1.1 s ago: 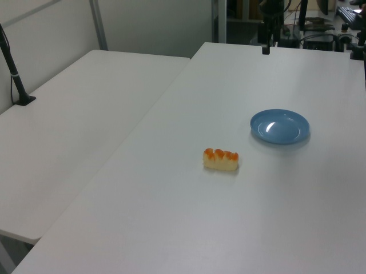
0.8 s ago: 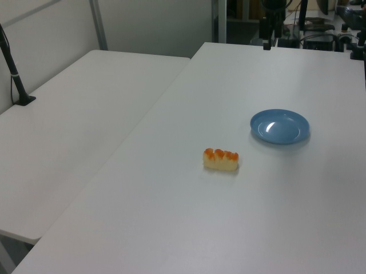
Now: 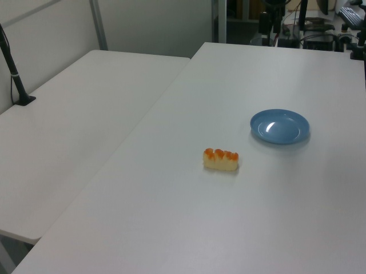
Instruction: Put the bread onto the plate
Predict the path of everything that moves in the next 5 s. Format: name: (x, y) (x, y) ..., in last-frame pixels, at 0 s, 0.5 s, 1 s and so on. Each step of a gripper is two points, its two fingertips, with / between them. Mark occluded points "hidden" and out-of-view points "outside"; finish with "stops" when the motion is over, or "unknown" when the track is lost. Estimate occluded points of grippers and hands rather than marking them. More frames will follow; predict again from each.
bread roll with orange top: (221, 160) (221, 160) (221, 160) (221, 160) (221, 160) (221, 160) (221, 160) (222, 149) (253, 111) (274, 115) (282, 125)
gripper: (277, 34)/(266, 45) (277, 34)/(266, 45) (276, 34)/(266, 45) (275, 36)/(265, 47) (263, 56)/(255, 68) (233, 114)/(227, 130) (225, 152)/(219, 170) (222, 155)/(220, 162) (251, 106)/(249, 111) (279, 115)/(278, 122) (282, 115)/(280, 129)

